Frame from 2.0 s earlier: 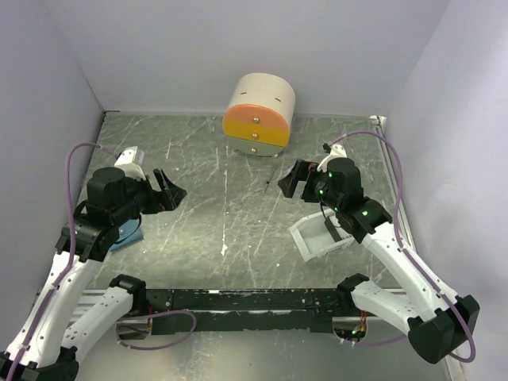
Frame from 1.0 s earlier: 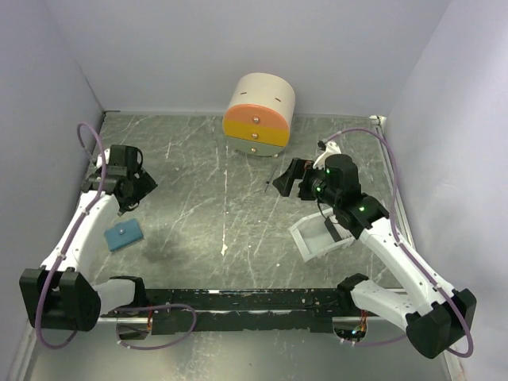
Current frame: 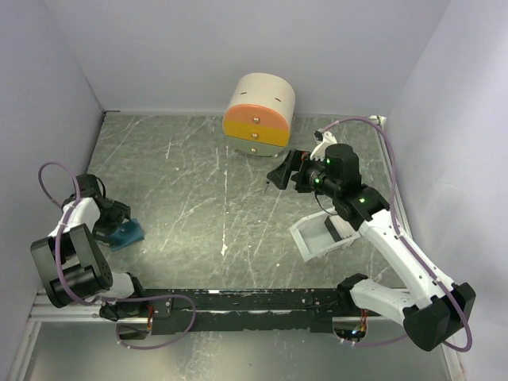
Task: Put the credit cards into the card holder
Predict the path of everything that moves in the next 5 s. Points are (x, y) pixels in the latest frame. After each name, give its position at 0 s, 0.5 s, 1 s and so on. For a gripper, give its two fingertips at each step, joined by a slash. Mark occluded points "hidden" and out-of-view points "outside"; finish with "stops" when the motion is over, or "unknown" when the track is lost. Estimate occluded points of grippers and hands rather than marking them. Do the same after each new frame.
blue card holder: (125, 235) (151, 227) (177, 220) (195, 214) (195, 214) (195, 214) (195, 214) (199, 213) (200, 212) (202, 215) (206, 220)
robot's left gripper: (118, 242)/(129, 220) (145, 217)/(158, 199) (177, 214)/(191, 203) (183, 215)/(198, 205) (174, 231)/(187, 222) (174, 236)/(186, 226) (177, 231)/(186, 222) (184, 220)/(184, 220) (184, 224)/(189, 220) (180, 219)/(188, 212) (181, 226)/(188, 218)
robot's right gripper: (268, 175)/(291, 176) (270, 174)/(293, 178) (273, 186)/(296, 190) (273, 197)/(293, 200) (249, 205)/(264, 205) (246, 204)/(261, 203) (247, 203)/(262, 201) (249, 206)/(264, 204) (234, 219)/(247, 215) (206, 202)/(218, 198) (205, 206)/(216, 201)

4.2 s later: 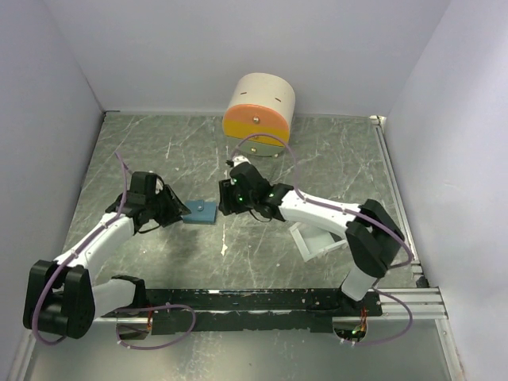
blue card holder: (200, 212) (204, 217) (208, 222) (212, 228) (216, 232) (216, 232) (216, 232) (216, 232) (216, 232) (218, 233) (219, 235)
robot's left gripper: (181, 217)/(189, 211) (179, 224)/(186, 216) (182, 228)/(189, 220) (191, 231)/(198, 224) (196, 236)/(203, 229) (186, 221)/(197, 212) (142, 203)/(163, 191) (132, 208)/(154, 195) (132, 208)/(154, 195) (134, 208)/(155, 195) (177, 229)/(192, 218)
robot's right gripper: (220, 208)/(232, 204) (201, 201)/(212, 196) (206, 207)/(214, 203) (221, 223)/(222, 223) (231, 237)/(236, 237) (219, 215)/(227, 213) (214, 227)/(223, 223) (214, 230)/(223, 226) (218, 228)/(221, 226) (221, 229)/(223, 228) (224, 227)/(226, 227)

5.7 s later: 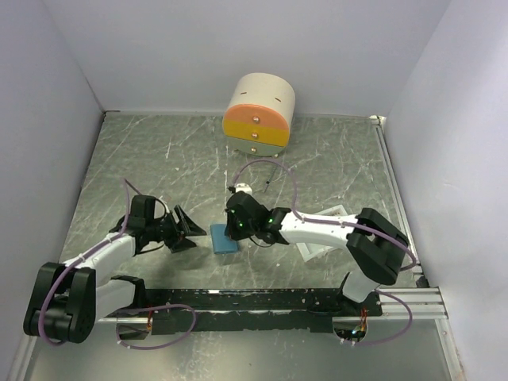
blue card holder: (224, 238) (227, 240) (231, 242) (231, 242) (231, 242) (231, 242) (233, 242) (232, 242) (226, 242) (222, 242) (221, 241)
robot's left gripper: (196, 244)/(205, 233) (201, 249)/(209, 239) (217, 228)/(217, 228) (225, 237)/(225, 237) (225, 236)/(225, 236) (225, 236)/(225, 236) (225, 236)/(225, 236) (221, 237)/(226, 232) (203, 233)/(214, 226) (198, 240)/(209, 233) (196, 242)/(207, 236)
robot's right gripper: (226, 233)/(227, 232) (229, 238)/(230, 238) (230, 241)/(231, 241) (233, 238)/(237, 237) (230, 238)/(238, 236) (228, 240)/(236, 237) (238, 234)/(239, 234) (242, 229)/(243, 229) (227, 230)/(228, 230) (226, 229)/(227, 229) (235, 228)/(236, 227)

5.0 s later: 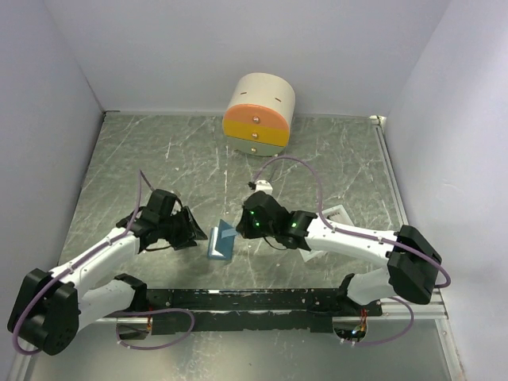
blue card holder: (221, 241) (227, 240) (227, 240) (228, 241) (229, 241) (231, 241) (232, 241) (229, 241) (229, 241) (229, 241) (220, 239)
robot's left gripper: (196, 243)/(207, 237) (201, 244)/(211, 238) (206, 243)/(214, 238) (206, 244)/(213, 240) (208, 244)/(215, 239) (206, 241)/(213, 237) (210, 241)/(217, 236) (210, 238)/(218, 233) (212, 240)/(218, 236) (215, 239)/(215, 239) (205, 237)/(205, 237)
robot's right gripper: (238, 228)/(239, 228) (258, 236)/(259, 236) (257, 235)/(258, 235) (259, 238)/(260, 238) (259, 238)/(260, 238) (262, 239)/(263, 239) (261, 239)/(263, 239) (259, 239)/(260, 239) (258, 238)/(259, 238) (253, 237)/(259, 236) (227, 234)/(234, 233)

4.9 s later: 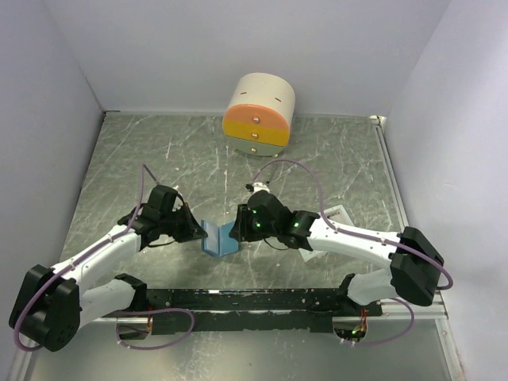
blue card holder: (220, 239) (220, 241) (228, 244) stops
robot's right gripper: (230, 234)/(237, 233) (222, 240)/(227, 239) (230, 246)/(233, 246) (231, 246)/(233, 245) (234, 242)/(238, 241) (226, 231)/(235, 229) (232, 243)/(237, 242) (233, 244)/(238, 243) (229, 245)/(234, 244) (221, 244)/(227, 243) (221, 245)/(227, 244)

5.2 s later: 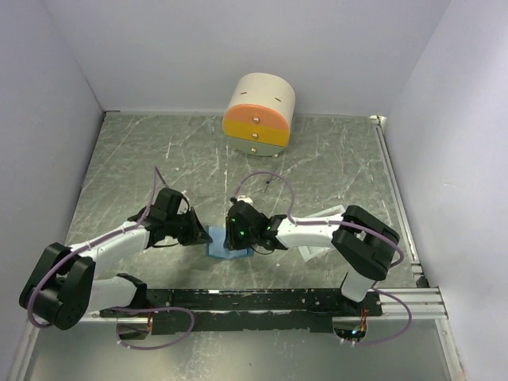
white card tray: (322, 233) (322, 233) (322, 233) (322, 233) (322, 233) (322, 233) (319, 232) (302, 225) (296, 222) stops
robot's right gripper: (225, 245)/(230, 245) (233, 246)/(239, 245) (257, 216)/(268, 214) (301, 213)/(317, 217) (306, 212)/(317, 219) (305, 215)/(311, 220) (303, 217)/(307, 221) (282, 212)/(286, 216) (273, 209)/(277, 214) (270, 191)/(293, 205) (287, 207)/(308, 199)

